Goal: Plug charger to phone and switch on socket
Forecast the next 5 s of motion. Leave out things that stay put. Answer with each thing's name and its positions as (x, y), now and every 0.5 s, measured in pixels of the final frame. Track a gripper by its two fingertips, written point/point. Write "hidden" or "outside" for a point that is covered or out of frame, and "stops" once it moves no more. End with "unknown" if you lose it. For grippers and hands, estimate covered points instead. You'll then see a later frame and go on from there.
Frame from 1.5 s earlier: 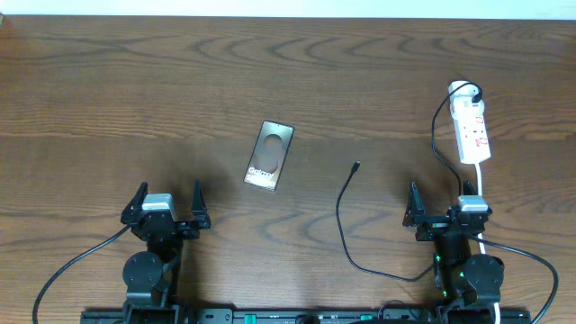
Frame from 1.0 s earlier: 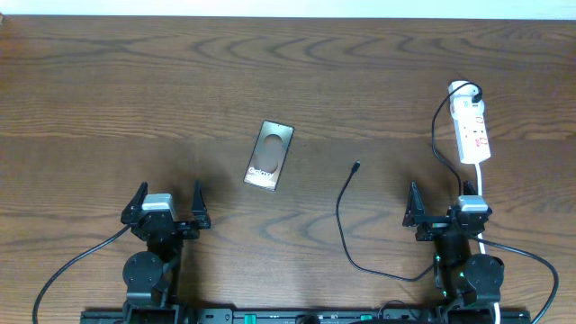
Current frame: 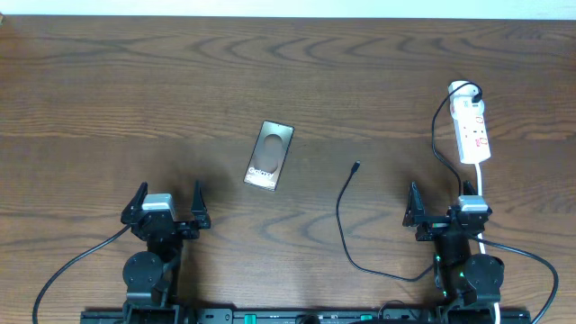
robot's left gripper: (147, 184)/(196, 183) (147, 184)/(196, 183) (147, 184)/(196, 183) (154, 187)/(201, 186) (164, 170)/(211, 171) (166, 143)/(216, 144) (193, 118)/(242, 127) (219, 120)/(264, 133) (228, 123)/(270, 134) (245, 131)/(283, 146) (247, 132)/(283, 148)

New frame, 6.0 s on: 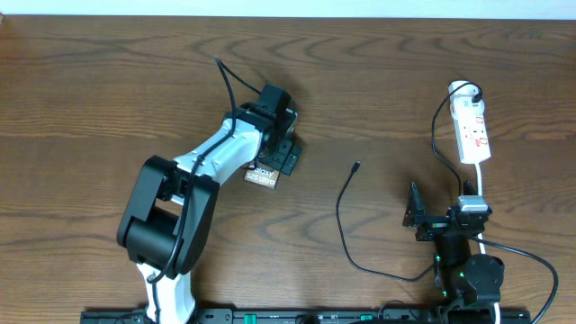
Galaxy smartphone: (269, 156) (271, 155) (271, 155) (271, 155) (271, 155) (269, 157) (267, 159) (267, 163) (265, 168) (268, 170) (274, 169)
robot's left gripper: (259, 145)/(292, 162) (258, 144)/(291, 162) (258, 144)/(291, 161) (259, 142)/(291, 156) (261, 144)/(288, 155) (260, 145)/(287, 156) (258, 149)/(285, 160) (257, 154)/(284, 163) (253, 162)/(282, 166) (253, 155)/(284, 156) (260, 161)/(291, 160)

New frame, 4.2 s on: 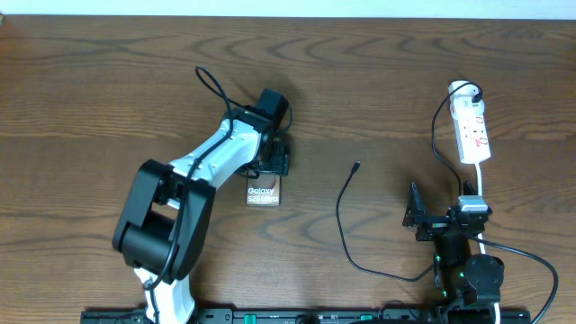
robot's left gripper: (252, 164)/(282, 166) (256, 157)/(287, 156) (263, 163)/(293, 162) (256, 164)/(287, 163) (255, 167)/(285, 167) (259, 173)/(277, 173) (260, 176)/(279, 176) (240, 155)/(282, 157) (239, 169)/(278, 172) stops

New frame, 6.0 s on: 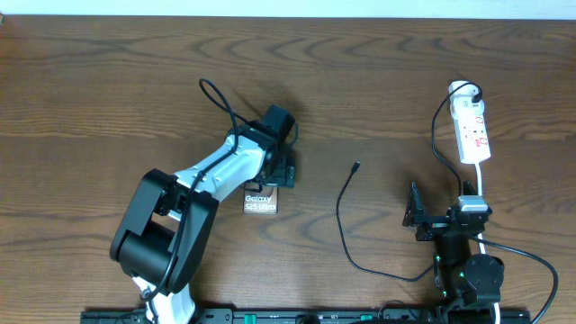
Galaxy smartphone: (262, 181) (262, 180) (265, 180) (265, 180) (265, 180) (265, 181) (265, 187) (267, 191) (270, 192) (269, 194) (262, 194)
robot's left gripper: (249, 176)/(287, 179) (249, 174)/(288, 176) (253, 175)/(285, 176) (254, 175)/(284, 176) (254, 175)/(284, 177) (254, 176)/(284, 177) (254, 182)/(285, 183) (256, 187)/(286, 187) (260, 188)/(291, 188) (260, 188)/(290, 189) (246, 188)/(277, 190)

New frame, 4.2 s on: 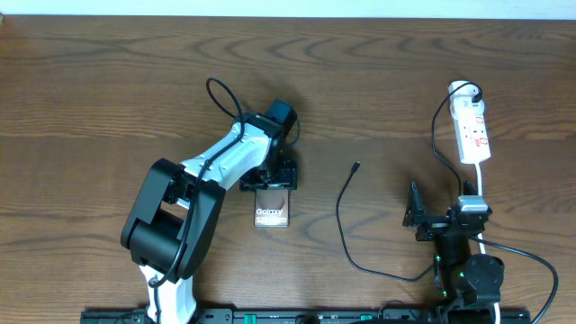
Galaxy smartphone: (272, 193) (267, 194) (258, 194) (252, 188) (255, 182) (278, 183) (311, 187) (330, 164) (334, 148) (329, 140) (329, 139)
robot's left gripper: (261, 188)/(292, 188) (254, 190)/(285, 191) (243, 186)/(274, 189) (235, 179)/(266, 185) (243, 170)/(275, 176) (257, 178)/(289, 183) (299, 182)/(330, 183) (333, 167)/(352, 160) (325, 142)/(333, 129) (324, 142)/(332, 127) (323, 144)/(332, 124)

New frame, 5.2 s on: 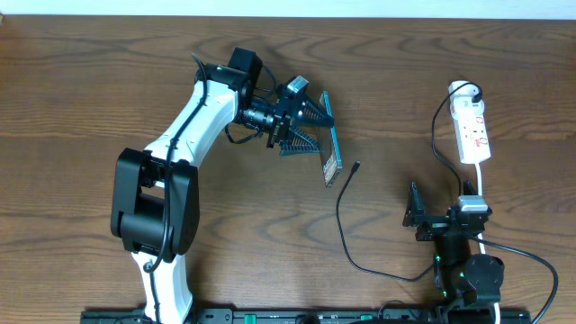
robot's right gripper: (412, 185)/(461, 183) (412, 185)/(461, 183) (408, 185)/(452, 183) (397, 188)/(424, 187) (415, 199)/(451, 218) (434, 210)/(468, 241) (403, 172)/(435, 184) (379, 176)/(409, 168) (327, 181)/(361, 162) (304, 155)/(342, 145) (310, 148)/(333, 142)

